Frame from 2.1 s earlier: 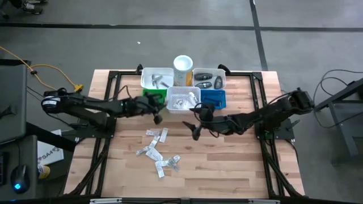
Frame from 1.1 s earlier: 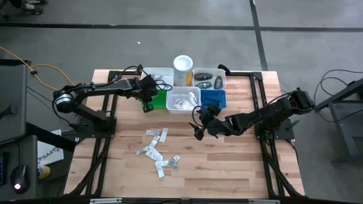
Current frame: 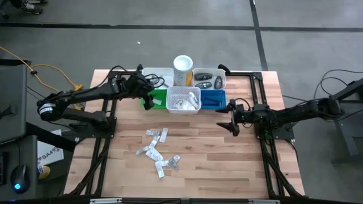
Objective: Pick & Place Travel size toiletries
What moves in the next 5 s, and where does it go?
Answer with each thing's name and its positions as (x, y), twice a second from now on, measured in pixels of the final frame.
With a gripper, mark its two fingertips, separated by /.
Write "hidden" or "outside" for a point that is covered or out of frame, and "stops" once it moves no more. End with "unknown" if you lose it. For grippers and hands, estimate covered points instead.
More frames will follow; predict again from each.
robot's left gripper: (154, 89)/(157, 95) (150, 91)/(153, 97) (146, 93)/(149, 99) (143, 96)/(146, 102) (142, 105)/(145, 110) (147, 118)/(151, 122) (145, 126)/(150, 129) (144, 132)/(149, 134) (147, 133)/(152, 135) (147, 133)/(151, 134) (149, 133)/(149, 133)
robot's right gripper: (216, 123)/(215, 111) (218, 122)/(218, 110) (221, 123)/(221, 112) (223, 124)/(224, 113) stops

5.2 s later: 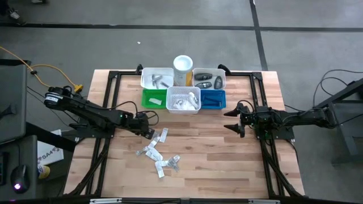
white toiletry packet: (153, 134) (157, 125) (157, 109) (156, 102) stops
white toiletry packet: (164, 135) (164, 135) (164, 135) (164, 135) (164, 135) (164, 135) (164, 135) (164, 135) (165, 133) (165, 124) (161, 105)
robot's left gripper: (149, 133)/(149, 133) (153, 125)/(153, 125) (149, 102)/(149, 102) (152, 99)/(152, 99) (152, 101)/(156, 105) (161, 123)/(160, 129) (168, 129)/(165, 138) (167, 130)/(165, 139) (165, 135)/(165, 138) (164, 126)/(164, 126) (157, 99)/(157, 99)

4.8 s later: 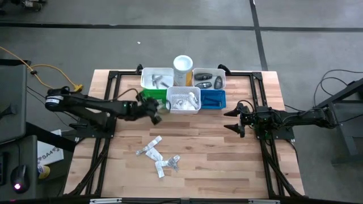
white toiletry packet: (155, 142) (155, 142) (155, 142) (155, 142) (155, 142) (155, 142) (155, 141) (156, 129) (156, 106) (156, 101) (157, 101)
robot's left gripper: (159, 104)/(159, 104) (155, 97)/(157, 99) (154, 113)/(157, 120) (158, 136)/(154, 143) (159, 138)/(154, 144) (158, 139)/(154, 144) (157, 139)/(156, 141) (162, 128)/(162, 128) (154, 98)/(154, 98) (152, 95)/(157, 98) (156, 125)/(157, 132)

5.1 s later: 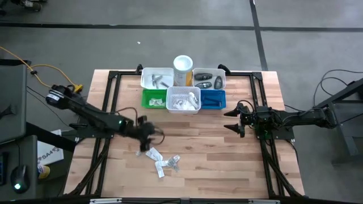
white toiletry packet: (143, 151) (143, 151) (143, 151) (144, 151) (146, 142) (148, 127) (152, 105) hidden hidden (156, 99) (156, 99)
robot's left gripper: (155, 131)/(156, 138) (143, 143)/(144, 150) (141, 147)/(141, 154) (142, 147)/(143, 154) (143, 150)/(143, 152) (146, 140)/(146, 140) (151, 104)/(151, 104) (155, 98)/(155, 98) (156, 100)/(158, 105) (162, 134)/(161, 141) (157, 142)/(157, 148)

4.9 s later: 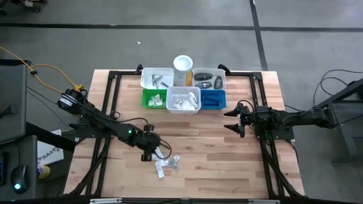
white toiletry packet: (158, 153) (158, 153) (158, 153) (159, 153) (161, 146) (160, 127) (157, 99) stops
robot's left gripper: (157, 142)/(157, 149) (157, 147)/(158, 153) (157, 147)/(159, 154) (156, 148)/(158, 153) (159, 143)/(159, 144) (159, 122)/(159, 122) (154, 98)/(154, 98) (152, 97)/(157, 101) (150, 127)/(152, 133) (148, 143)/(152, 148) (146, 153)/(151, 158)

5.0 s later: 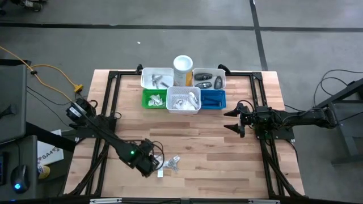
white toiletry packet: (153, 156) hidden hidden (153, 154) hidden hidden hidden hidden hidden hidden (154, 99)
robot's left gripper: (146, 153)/(151, 158) (146, 153)/(151, 157) (148, 154)/(150, 156) (151, 143)/(151, 143) (153, 116)/(153, 116) (147, 100)/(147, 100) (150, 97)/(150, 97) (150, 95)/(153, 97) (147, 117)/(151, 121) (155, 151)/(155, 156) (154, 172)/(152, 177)

